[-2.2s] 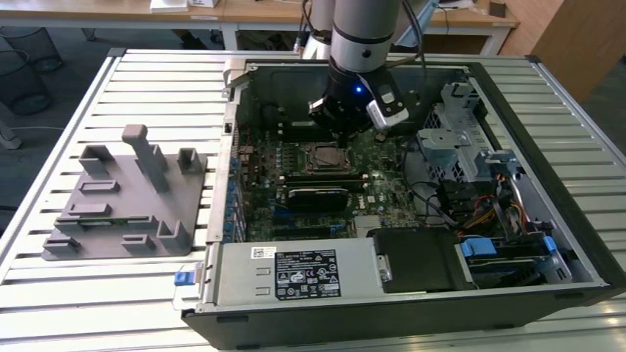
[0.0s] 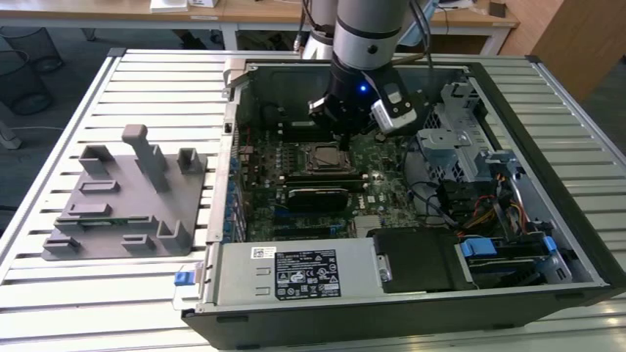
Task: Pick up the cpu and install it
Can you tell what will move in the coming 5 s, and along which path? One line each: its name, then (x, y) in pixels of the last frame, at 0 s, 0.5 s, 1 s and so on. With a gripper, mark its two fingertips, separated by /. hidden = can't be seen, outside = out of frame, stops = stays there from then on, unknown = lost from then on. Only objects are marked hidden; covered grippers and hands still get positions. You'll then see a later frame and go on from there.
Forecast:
gripper: (341, 152)/(340, 152) (340, 155)/(339, 155) (336, 160)/(334, 160) (327, 163)/(326, 163) (321, 165)/(320, 165) (321, 168)/(319, 168) (320, 168)/(319, 168) (320, 172)/(319, 172) stops

